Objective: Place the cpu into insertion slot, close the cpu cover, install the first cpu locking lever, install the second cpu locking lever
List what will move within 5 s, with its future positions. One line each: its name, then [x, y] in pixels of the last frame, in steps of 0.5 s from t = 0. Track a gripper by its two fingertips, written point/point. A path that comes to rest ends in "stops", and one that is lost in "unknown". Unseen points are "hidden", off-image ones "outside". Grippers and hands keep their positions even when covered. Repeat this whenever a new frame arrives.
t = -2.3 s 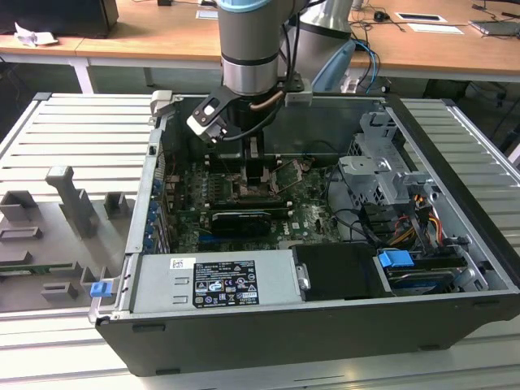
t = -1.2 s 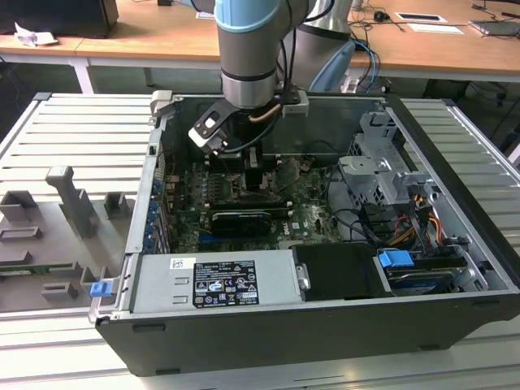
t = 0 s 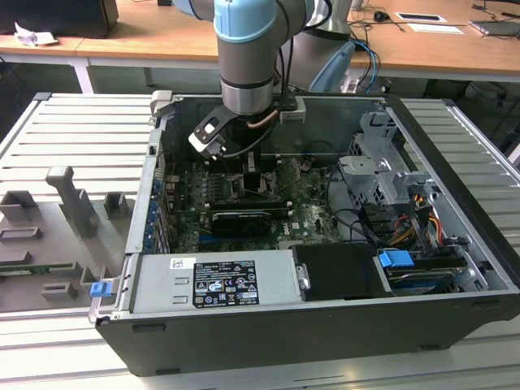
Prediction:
gripper: [252, 197]/[250, 181] [252, 198]/[250, 182] [252, 199]/[250, 180] [252, 198]/[250, 179] [252, 194]/[250, 180] [251, 187]/[251, 185] [251, 186]/[251, 185] stops

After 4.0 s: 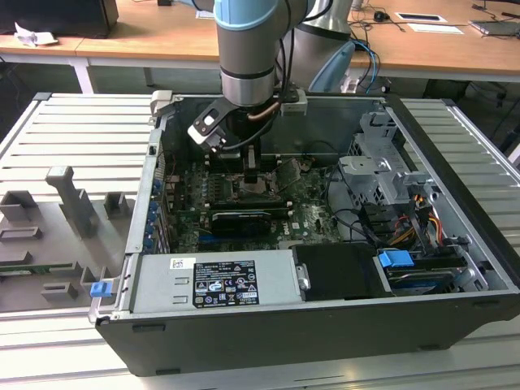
gripper: [251, 184]/[251, 184] [251, 184]/[251, 184] [251, 183]/[251, 183] [251, 182]/[251, 181] [252, 181]/[252, 181] [252, 181]/[252, 180] [252, 180]/[252, 180] [255, 180]/[255, 180] [256, 177]/[256, 177] stops

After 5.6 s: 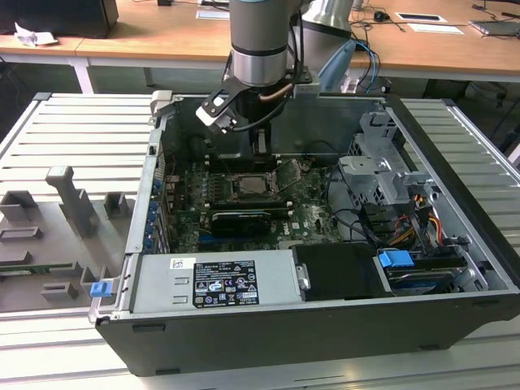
gripper: [259, 172]/[259, 172] [261, 169]/[261, 168] [266, 168]/[266, 168] [268, 168]/[268, 168] [270, 168]/[270, 168] [273, 168]/[273, 168] [281, 168]/[280, 168] [290, 168]/[290, 168] [298, 168]/[298, 168] [305, 168]/[305, 168] [310, 170]/[310, 169]

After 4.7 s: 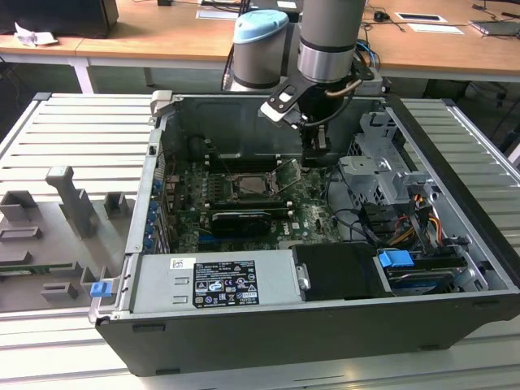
gripper: [308, 168]/[308, 168] [309, 171]/[309, 171] [305, 172]/[305, 172] [304, 172]/[303, 172] [302, 172]/[302, 172] [299, 172]/[299, 172] [297, 172]/[297, 172] [296, 172]/[296, 172] [294, 172]/[294, 172] stops

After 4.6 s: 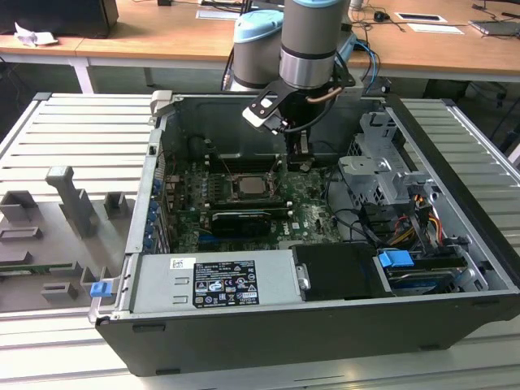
metal CPU socket cover: [278, 172] [277, 172] [275, 172] [274, 172] [272, 172] [264, 178] [253, 185] stops
gripper: [292, 172]/[292, 172] [291, 172]/[290, 172] [289, 172]/[289, 172] [286, 173]/[286, 172] [283, 173]/[283, 172] [280, 173]/[280, 172] [278, 173]/[278, 173] [275, 173]/[275, 173] [271, 177]/[271, 177] [265, 180]/[265, 180] [262, 181]/[262, 180]

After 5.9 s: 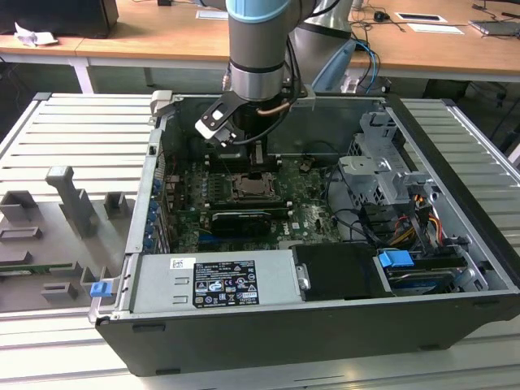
gripper: [255, 181]/[255, 181] [254, 181]/[254, 181] [254, 181]/[254, 181] [254, 179]/[254, 179] [254, 177]/[254, 176] [255, 172]/[254, 172] [255, 167]/[255, 167] stops

